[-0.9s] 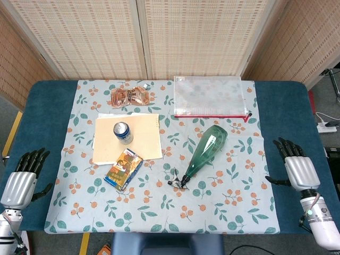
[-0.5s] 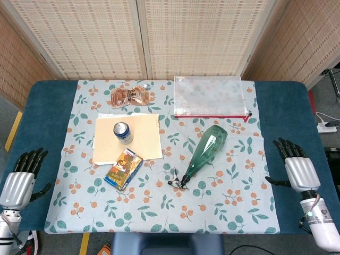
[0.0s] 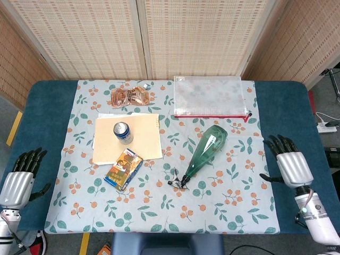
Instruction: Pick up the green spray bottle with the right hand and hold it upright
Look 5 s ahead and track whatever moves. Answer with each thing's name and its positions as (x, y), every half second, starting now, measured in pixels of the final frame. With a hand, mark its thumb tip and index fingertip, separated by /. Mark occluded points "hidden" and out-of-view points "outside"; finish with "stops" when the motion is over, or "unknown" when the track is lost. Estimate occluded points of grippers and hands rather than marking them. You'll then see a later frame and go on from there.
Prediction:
green spray bottle: (204, 152) (204, 152) (204, 152) (204, 152) (204, 152) (204, 152) (204, 152) (205, 153) (200, 152) (186, 144) (189, 134)
right robot hand: (260, 175)/(264, 141) (190, 161)/(177, 142) (190, 171)/(174, 157) (196, 171)/(186, 163) (195, 172)/(185, 166) (195, 171)/(183, 163) (194, 171)/(183, 162) (194, 170)/(183, 163) (188, 168)/(178, 160) (179, 157)/(176, 142) (186, 144)/(190, 123)

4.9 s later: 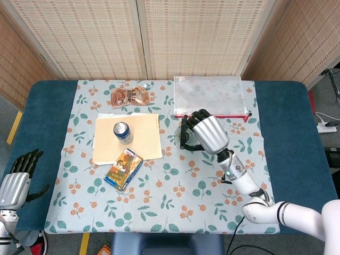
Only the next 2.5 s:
green spray bottle: (187, 134) (197, 134) (201, 136) stops
right robot hand: (184, 146)/(187, 124) (193, 137)/(203, 119) (197, 137)/(209, 120) (198, 137)/(211, 121) (198, 140)/(210, 120) (201, 145)/(212, 119)

